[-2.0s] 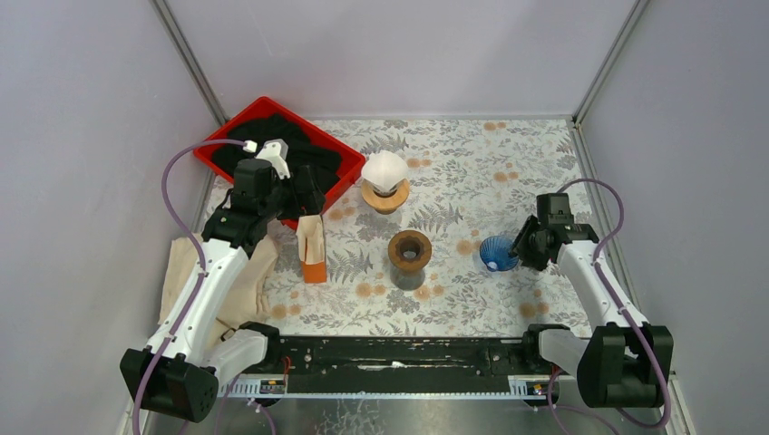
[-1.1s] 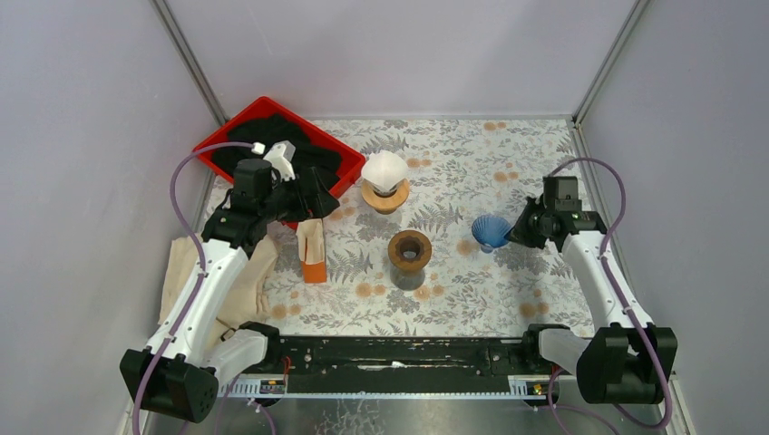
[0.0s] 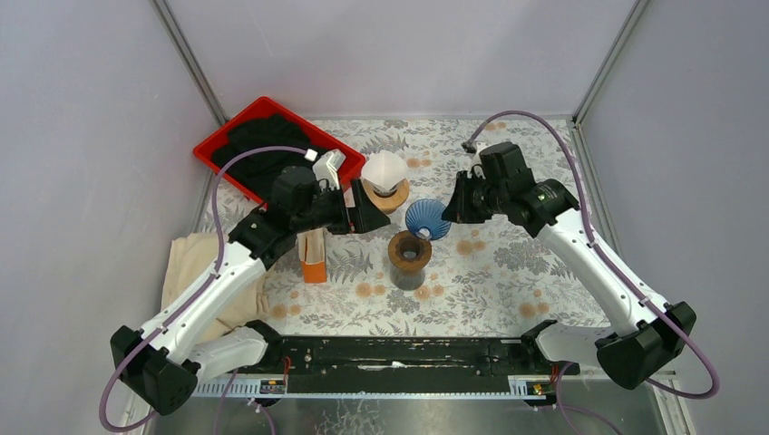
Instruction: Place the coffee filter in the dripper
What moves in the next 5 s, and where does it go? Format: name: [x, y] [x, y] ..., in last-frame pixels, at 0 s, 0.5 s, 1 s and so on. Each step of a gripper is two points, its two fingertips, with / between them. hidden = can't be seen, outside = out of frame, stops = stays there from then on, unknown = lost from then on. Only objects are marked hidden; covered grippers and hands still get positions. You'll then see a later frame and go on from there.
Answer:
blue ribbed dripper: [427, 220] [413, 232] [408, 238] stops
robot's left gripper: [367, 221]/[391, 220] [376, 223]/[397, 223] [382, 224]/[399, 224] [390, 232]/[403, 231] [391, 233]/[397, 233] [391, 236]/[393, 236] [390, 237]/[392, 237] [389, 240]/[395, 241] [381, 218]/[398, 220] [327, 201]/[347, 199] [304, 221]/[321, 218]
robot's right gripper: [444, 216]/[445, 216] [428, 227]/[428, 227] [426, 229]/[427, 229] [424, 233]/[424, 233] [422, 232]/[422, 232] [421, 233]/[421, 233] [419, 233]/[419, 233] [419, 232]/[419, 232] [421, 234]/[427, 233] [416, 224]/[433, 220] [429, 210]/[456, 204]

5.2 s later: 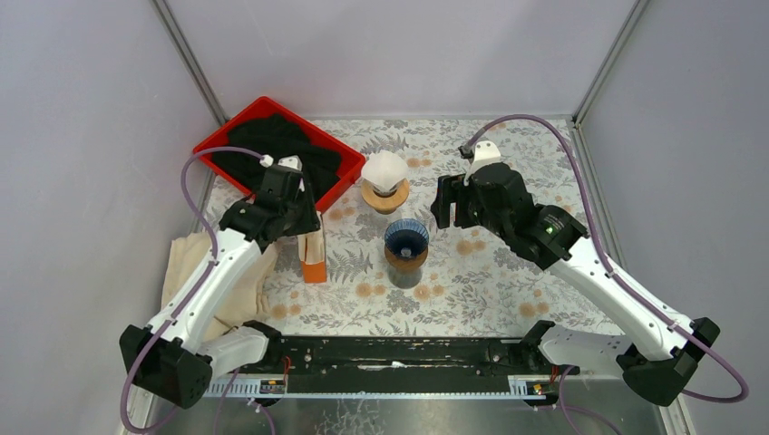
robot's left gripper: [304, 224]/[318, 222] [308, 232]/[318, 231] [309, 236]/[318, 235] [308, 236]/[315, 235] [304, 235]/[310, 235] [306, 235]/[310, 235] [306, 236]/[312, 235] [308, 239]/[314, 238] [309, 238]/[312, 238] [310, 238]/[310, 238] [308, 213]/[308, 213]

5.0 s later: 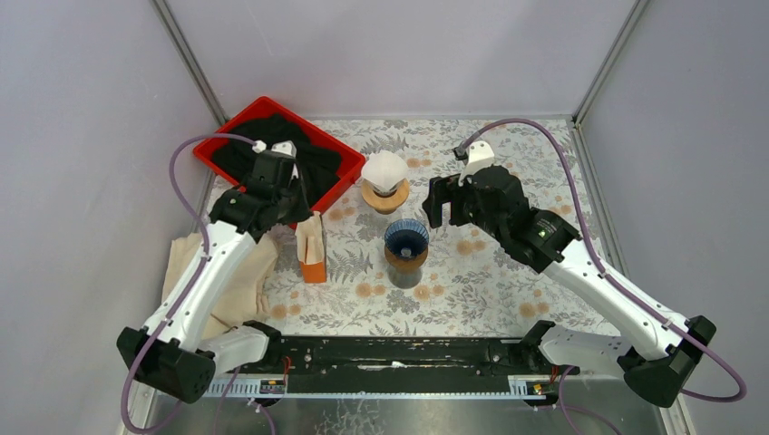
white paper coffee filter: [317, 231] [332, 201] [347, 195] [361, 189] [373, 187] [376, 189] [385, 189] stops
robot's left gripper: [308, 211]/[308, 211] [322, 193]/[322, 193] [338, 187]/[338, 187] [350, 182]/[350, 182] [360, 182]/[360, 182] [364, 184]/[364, 184] [362, 189]/[365, 186] [354, 191]/[361, 185] stops
robot's right gripper: [424, 204]/[457, 194] [406, 210]/[435, 194] [392, 221]/[416, 201] [382, 211]/[400, 202] [385, 195]/[395, 195] [388, 190]/[392, 192] [392, 188]/[392, 188] stops

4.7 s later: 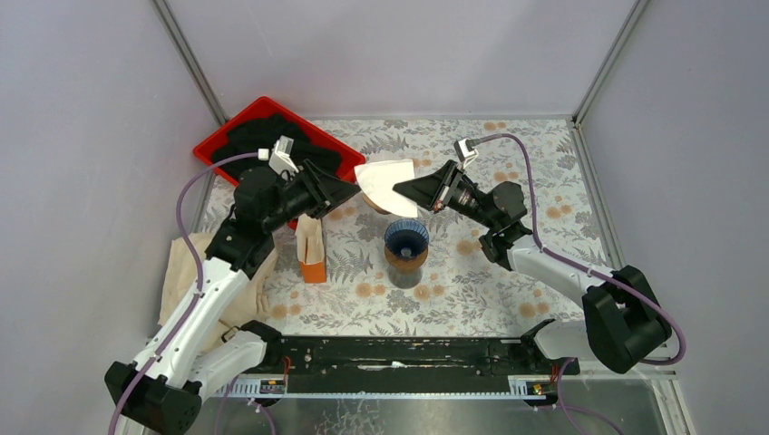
white paper coffee filter: [388, 186] [387, 186] [386, 186] [384, 186] [383, 182] [392, 182] [406, 188] [415, 195] stops
robot's left gripper: [356, 191]/[361, 187] [359, 193]/[365, 187] [369, 192]/[372, 188] [374, 190]/[374, 190] [368, 184]/[368, 184] [392, 186]/[392, 186] [401, 181]/[401, 181] [398, 177]/[398, 177] [399, 177]/[399, 177] stops
robot's right gripper: [395, 185]/[395, 185] [394, 186]/[394, 186] [393, 186]/[393, 186] [394, 187]/[393, 187] [401, 195]/[404, 196] [416, 195]/[433, 191] [412, 201]/[434, 189] [404, 193]/[428, 178] [402, 189]/[426, 176] [415, 183]/[436, 175] [414, 180]/[430, 174]

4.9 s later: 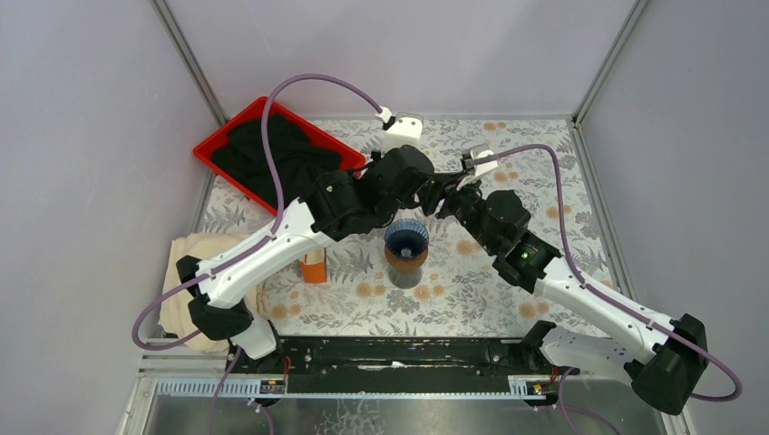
white paper coffee filter: [415, 196] [416, 196] [416, 192] [413, 197] [413, 198] [413, 196] [413, 195] [411, 194] [409, 196] [407, 211] [407, 217]
robot's left gripper: [403, 180]/[403, 180] [402, 184]/[402, 184] [383, 183]/[406, 187] [379, 180]/[411, 181] [382, 182]/[414, 183] [385, 185]/[411, 186] [394, 190]/[400, 190] [390, 193]/[390, 193] [386, 196]/[387, 196] [388, 210]/[389, 211] [383, 222]/[385, 222]
robot's right gripper: [413, 181]/[431, 174] [423, 180]/[423, 180] [421, 178]/[421, 178] [415, 192]/[415, 192] [415, 196]/[415, 196] [418, 193]/[418, 193] [417, 191]/[417, 191] [425, 192]/[425, 192] [427, 195]/[427, 195] [420, 210]/[421, 209] [427, 222]/[429, 222]

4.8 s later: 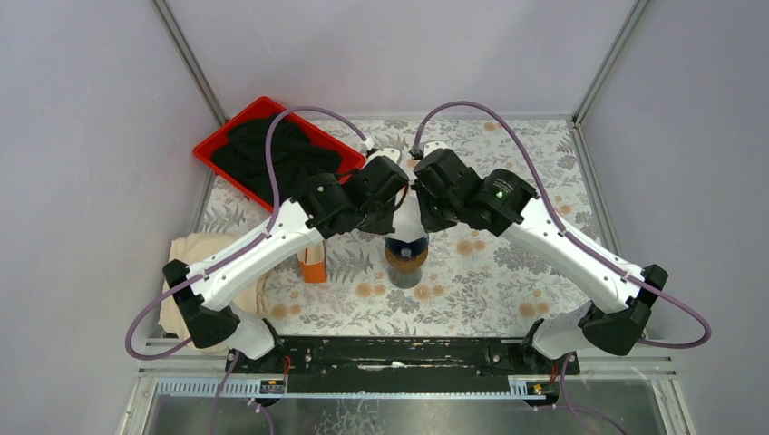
white paper coffee filter: [407, 216] [407, 217] [407, 222] [407, 227] [406, 231] stops
robot's left gripper: [385, 222]/[387, 222] [382, 224]/[383, 225] [384, 228]/[387, 228] [377, 227]/[388, 229] [371, 227]/[391, 230] [365, 224]/[389, 227] stops
robot's right gripper: [423, 220]/[424, 220] [430, 223]/[432, 223] [427, 224]/[430, 223] [426, 228]/[433, 225] [422, 232]/[437, 226] [420, 228]/[443, 219] [421, 238]/[443, 230] [413, 238]/[440, 228] [410, 249]/[437, 238] [408, 250]/[437, 237] [401, 243]/[431, 231]

